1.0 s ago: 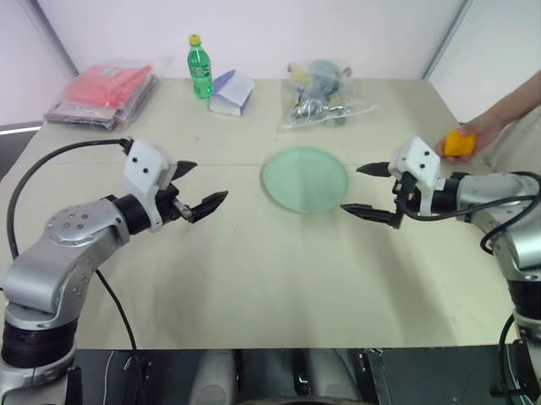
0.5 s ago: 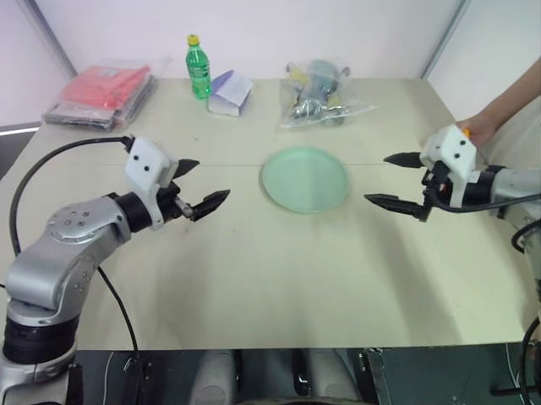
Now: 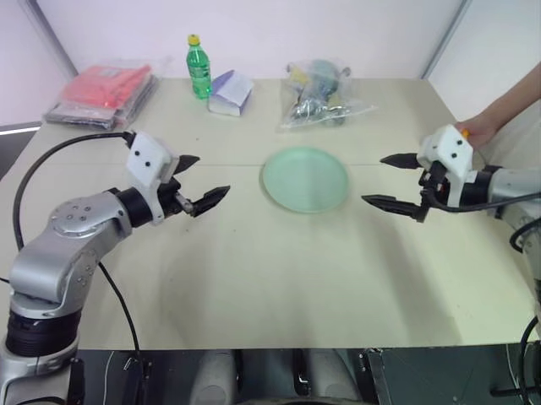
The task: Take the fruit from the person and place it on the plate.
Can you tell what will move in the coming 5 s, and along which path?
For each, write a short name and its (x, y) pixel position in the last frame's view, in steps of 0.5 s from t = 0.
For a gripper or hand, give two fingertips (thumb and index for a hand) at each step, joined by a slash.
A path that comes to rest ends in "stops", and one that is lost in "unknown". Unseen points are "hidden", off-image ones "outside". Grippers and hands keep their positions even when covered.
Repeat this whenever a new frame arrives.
orange fruit: (457, 141) (392, 128) (299, 119) (302, 134) (305, 132) (305, 132) (303, 132) (302, 130) (308, 168) (312, 177) (314, 183)
left gripper: (200, 158)/(231, 186) (187, 162)/(217, 191) (181, 155)/(213, 185) (187, 141)/(218, 175) (197, 132)/(227, 171) (202, 134)/(231, 174) (209, 142)/(238, 180) (211, 144)/(242, 181) (203, 153)/(234, 188) (202, 159)/(232, 193) (205, 162)/(234, 195)
right gripper: (380, 160)/(361, 197) (370, 159)/(352, 196) (362, 158)/(344, 194) (338, 154)/(321, 174) (314, 144)/(302, 142) (310, 141)/(298, 136) (303, 137)/(288, 128) (302, 135)/(292, 126) (311, 166)/(295, 168) (319, 166)/(302, 177) (342, 149)/(314, 172)
human hand: (457, 128)/(439, 146) (394, 117)/(373, 131) (311, 113)/(280, 121) (314, 129)/(280, 139) (319, 127)/(283, 138) (320, 126)/(281, 137) (320, 127)/(280, 138) (320, 128)/(280, 136) (407, 123)/(402, 115) (440, 146)/(432, 135) (442, 146)/(434, 135)

